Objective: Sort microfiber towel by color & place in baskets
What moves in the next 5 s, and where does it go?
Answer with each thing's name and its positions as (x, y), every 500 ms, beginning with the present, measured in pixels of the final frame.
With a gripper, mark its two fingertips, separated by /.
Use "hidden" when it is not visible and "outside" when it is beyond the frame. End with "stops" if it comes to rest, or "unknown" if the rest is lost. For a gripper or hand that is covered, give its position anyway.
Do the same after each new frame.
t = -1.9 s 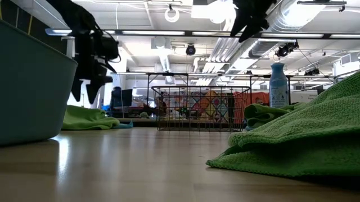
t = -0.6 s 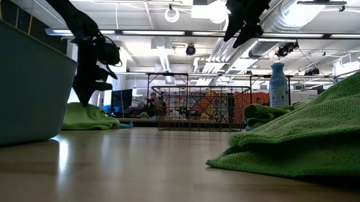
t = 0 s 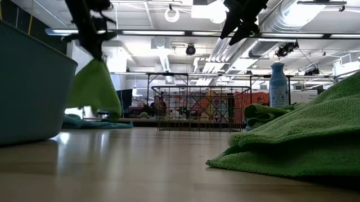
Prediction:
light green microfiber towel: (94, 92) (113, 64) (134, 52) (167, 49) (194, 52) (197, 76) (209, 106) (207, 114) stops
robot's left gripper: (100, 59)/(100, 59) (118, 31)/(118, 31) (143, 14)/(143, 14) (178, 9)/(178, 9) (197, 10)/(197, 10) (203, 41)/(203, 41) (207, 74)/(207, 74) (194, 92)/(196, 91) (187, 89)/(197, 86) (178, 71)/(186, 65) (154, 47)/(162, 39)
robot's right gripper: (221, 39)/(229, 45) (224, 27)/(231, 34) (225, 24)/(231, 32) (233, 22)/(238, 30) (242, 9)/(247, 19) (242, 10)/(247, 19) (243, 11)/(248, 20) (243, 11)/(248, 21) (243, 11)/(248, 21) (254, 28)/(262, 34) (255, 30)/(265, 37)

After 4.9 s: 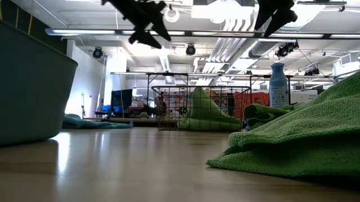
crumpled green microfiber towel: (276, 116) (276, 116) (276, 116) (276, 116) (276, 116) (276, 116) (276, 117) (277, 109) (279, 102) (284, 116) (286, 118)
robot's left gripper: (161, 48)/(169, 41) (142, 26)/(148, 15) (137, 6)/outside (138, 8)/outside (138, 8)/outside (137, 8)/outside (137, 9)/outside stops
robot's right gripper: (255, 30)/(264, 37) (252, 30)/(264, 37) (250, 29)/(263, 36) (269, 55)/(287, 59) (281, 91)/(302, 93) (287, 110)/(310, 113) (297, 114)/(299, 114) (295, 98)/(295, 98) (287, 72)/(287, 72) (306, 103)/(306, 103) (304, 108)/(313, 109)

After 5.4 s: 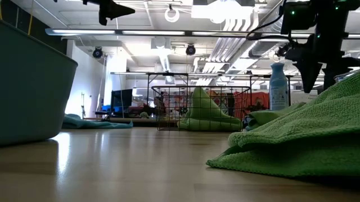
light green microfiber towel: (206, 114) (206, 114) (206, 114) (206, 114) (206, 114) (206, 114) (206, 114) (206, 115) (207, 117) (207, 120) (208, 121)
crumpled green microfiber towel: (285, 118) (285, 118) (285, 118) (284, 117) (283, 108) (275, 82) (249, 53) (222, 58) (199, 68) (195, 93) (193, 109)
robot's right gripper: (307, 93)/(325, 94) (280, 93)/(298, 96) (282, 117)/(298, 115) (291, 118)/(292, 118) (287, 93)/(287, 93) (269, 49)/(269, 49) (247, 12)/(247, 12) (213, 9)/(213, 9) (201, 35)/(201, 35) (193, 73)/(193, 73) (197, 100)/(197, 100)

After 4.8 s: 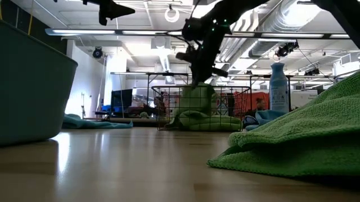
robot's left gripper: (136, 11)/outside (135, 16)/(140, 4) (135, 15)/(140, 3) (135, 15)/(140, 3) (135, 16)/(140, 3) (138, 13)/outside outside outside outside stops
robot's right gripper: (194, 90)/(194, 90) (198, 105)/(199, 106) (194, 105)/(206, 107) (196, 86)/(207, 90) (203, 44)/(209, 55) (231, 39)/(234, 52) (286, 29)/(281, 52) outside/(334, 13) outside outside outside

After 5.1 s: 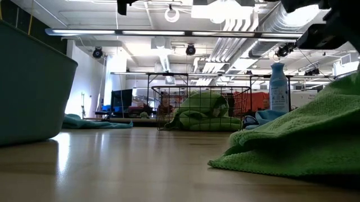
crumpled green microfiber towel: (199, 111) (199, 111) (199, 111) (199, 111) (199, 111) (199, 112) (198, 113) (198, 116) stops
green microfiber towel: (308, 136) (261, 43) (255, 7) (232, 15) (187, 27) (195, 62) (200, 90) (200, 103) (200, 110) stops
robot's right gripper: outside outside outside outside outside (197, 43)/(197, 43) (192, 73)/(192, 73) (192, 98)/(192, 98) (192, 111)/(192, 111) (191, 112)/(199, 114) (186, 104)/(199, 108)

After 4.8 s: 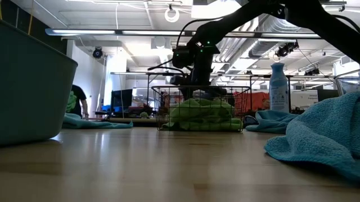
blue microfiber towel: (276, 122) (276, 122) (276, 122) (276, 122) (276, 122) (276, 122) (276, 122) (276, 122) (277, 122) (280, 121) (283, 121)
robot's right gripper: (188, 111)/(201, 114) (184, 86)/(197, 90) (193, 71)/(204, 75) (205, 42)/(212, 47) (227, 18)/(232, 26) (281, 23)/(282, 37) (270, 21)/(268, 36) (294, 91)/(299, 90) (280, 114)/(294, 112) (287, 129)/(303, 128) (306, 134)/(307, 134)

